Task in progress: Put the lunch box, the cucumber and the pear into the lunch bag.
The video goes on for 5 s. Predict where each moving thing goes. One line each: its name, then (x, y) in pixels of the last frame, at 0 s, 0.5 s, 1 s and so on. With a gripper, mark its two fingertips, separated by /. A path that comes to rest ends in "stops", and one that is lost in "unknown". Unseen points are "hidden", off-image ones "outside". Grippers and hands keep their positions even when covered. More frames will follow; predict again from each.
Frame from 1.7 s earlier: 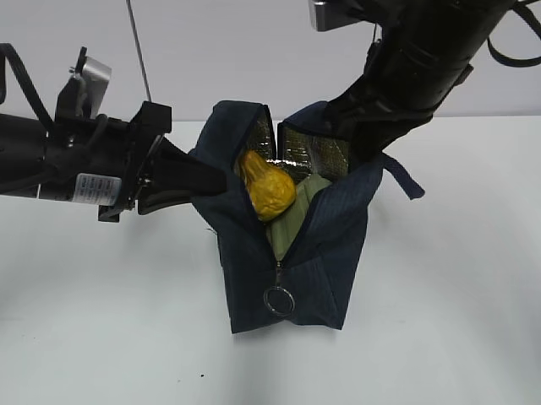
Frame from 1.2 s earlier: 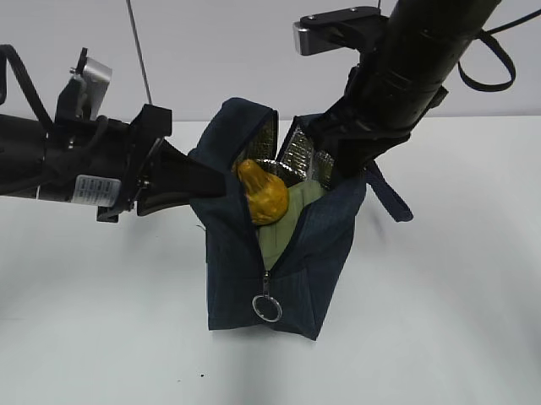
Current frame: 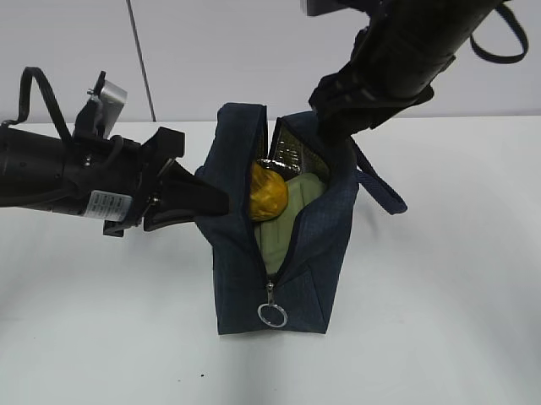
robot's right gripper: (321, 144)/(358, 127) (349, 94)/(387, 79) (387, 213)/(417, 188) (344, 346)/(365, 304) (328, 358)/(347, 342) (313, 384)/(328, 358) (311, 375)/(326, 348) (308, 357)/(321, 329) (296, 365)/(307, 335) (269, 356)/(280, 328) (272, 355)/(282, 329)

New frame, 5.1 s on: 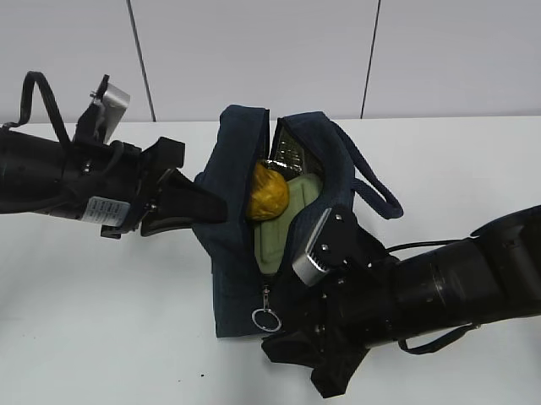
navy lunch bag: (274, 221) (274, 221) (273, 221) (273, 221) (274, 223) (274, 229) (277, 229) (278, 228) (278, 226) (279, 227) (276, 235)
yellow pear: (264, 192) (264, 192) (264, 192) (264, 192) (265, 195) (268, 202) (269, 202) hidden hidden hidden hidden
robot's left gripper: (226, 213)/(226, 213) (226, 213)/(226, 213) (226, 213)/(226, 213) (224, 213)/(225, 212) (224, 215)/(225, 214) (228, 228)/(242, 217) (228, 231)/(245, 219) (226, 234)/(243, 225) (234, 222)/(238, 219) (237, 225)/(237, 225) (234, 236)/(235, 235)
robot's right gripper: (266, 355)/(276, 329) (260, 332)/(264, 323) (259, 330)/(259, 329) (253, 321)/(253, 321) (263, 290)/(264, 290) (262, 279)/(263, 279) (264, 266)/(264, 266) (272, 220)/(272, 220) (270, 193)/(270, 192) (272, 159)/(272, 158) (284, 114)/(285, 113)

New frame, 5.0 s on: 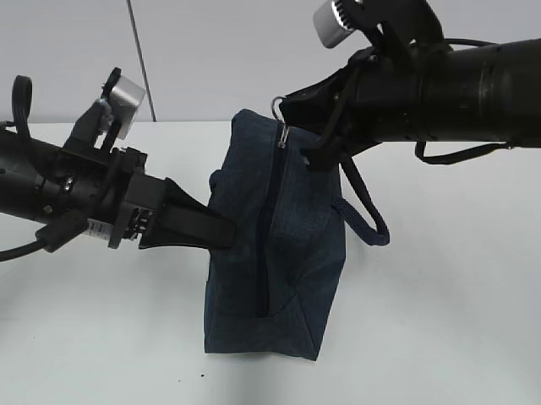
navy lunch bag: (276, 235) (276, 238) (276, 239) (276, 241) (256, 216) (237, 192) (242, 205) (244, 214) stops
robot's left gripper: (234, 236)/(234, 236) (234, 241)/(235, 241) (235, 241)/(235, 241) (234, 241)/(237, 239) (217, 159)/(230, 139) (207, 103)/(223, 85) (218, 137)/(228, 120) (191, 183)/(201, 178) (149, 134)/(162, 128) (174, 49)/(191, 42) (233, 103)/(248, 98)
robot's right gripper: (284, 112)/(285, 111) (306, 91)/(306, 90) (303, 98)/(303, 97) (296, 97)/(297, 97) stops

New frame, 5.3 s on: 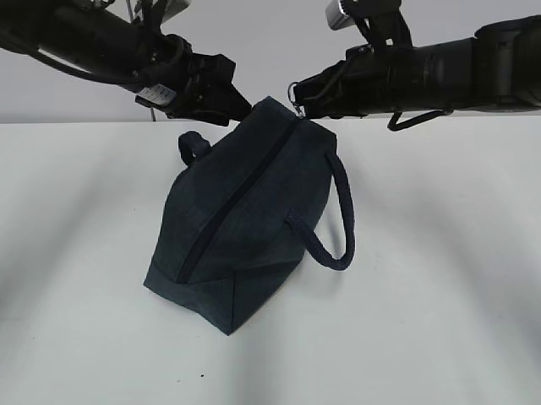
navy lunch bag: (242, 215) (239, 215) (237, 216) (237, 216) (238, 212) (232, 203) (232, 207) (242, 206) (251, 198) (247, 201) (243, 199)
robot's left gripper: (236, 119)/(251, 115) (243, 99)/(258, 94) (255, 115)/(265, 116) (258, 120)/(260, 120) (263, 108)/(265, 108) (265, 99)/(266, 99) (265, 100)/(266, 100) (269, 101)/(271, 101) (271, 91)/(274, 91) (259, 86)/(281, 84) (170, 39)/(196, 45)
robot's right gripper: (294, 97)/(294, 96) (294, 97)/(294, 96) (294, 97)/(294, 96) (309, 94)/(310, 94) (314, 117)/(314, 117) (312, 133)/(313, 133) (305, 135)/(310, 133) (313, 109)/(331, 106) (321, 80)/(340, 74) (371, 123)/(394, 118) (441, 96)/(469, 89)

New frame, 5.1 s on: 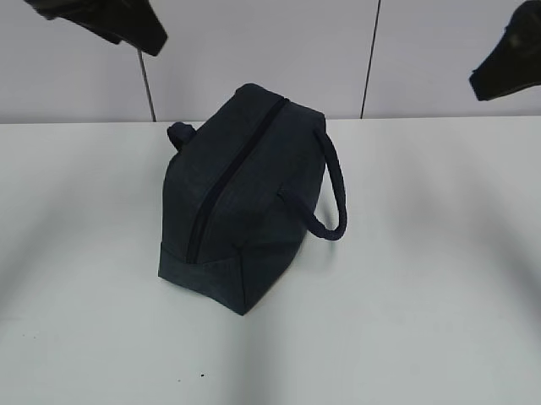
robot's left gripper: (136, 37)/(164, 45) (18, 3)/(52, 4) outside outside stops
robot's right gripper: (469, 90)/(498, 82) outside outside stops

